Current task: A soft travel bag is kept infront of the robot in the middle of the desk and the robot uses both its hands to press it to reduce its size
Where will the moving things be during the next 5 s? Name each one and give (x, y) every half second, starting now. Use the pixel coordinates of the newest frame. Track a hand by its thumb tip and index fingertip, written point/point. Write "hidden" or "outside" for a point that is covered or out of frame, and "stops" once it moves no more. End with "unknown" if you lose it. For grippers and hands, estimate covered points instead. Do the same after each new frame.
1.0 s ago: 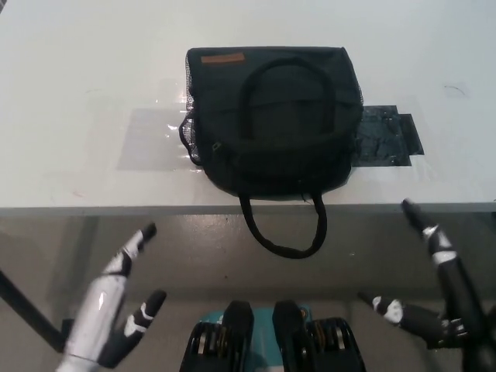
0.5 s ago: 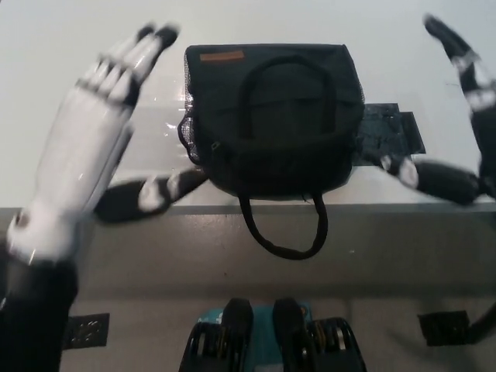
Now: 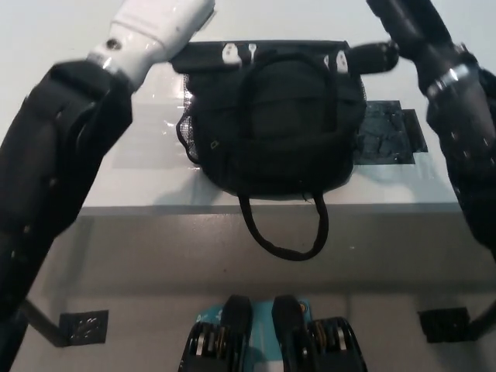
black soft travel bag: (273, 123) (273, 123) (273, 123) (272, 122) (266, 143) (257, 150) (256, 153) (260, 149) (264, 143) stops
left hand: (273, 53)/(252, 0) (256, 52)/(235, 6) (264, 72)/(231, 22) (277, 88)/(239, 42) (260, 145)/(228, 103) (257, 158)/(223, 117) (258, 164)/(223, 121) (269, 152)/(237, 104) (281, 118)/(255, 60) (279, 80)/(258, 17) (236, 172)/(220, 54)
right hand: (308, 62)/(341, 0) (310, 68)/(327, 0) (303, 87)/(320, 9) (294, 102)/(311, 33) (279, 146)/(297, 87) (274, 162)/(286, 119) (277, 160)/(283, 127) (286, 138)/(296, 84) (322, 91)/(346, 19) (387, 44)/(437, 5) (410, 129)/(485, 9)

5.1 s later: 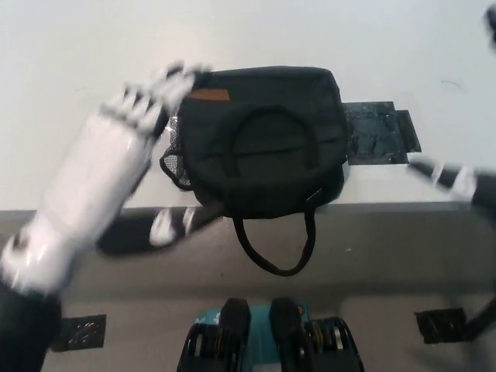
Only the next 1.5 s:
left hand: (222, 208)/(206, 72) (160, 370)/(151, 281) (155, 370)/(152, 309) (158, 370)/(157, 297)
right hand: (409, 164)/(489, 12) (381, 276)/(395, 189) (329, 358)/(346, 253) (320, 357)/(338, 263)

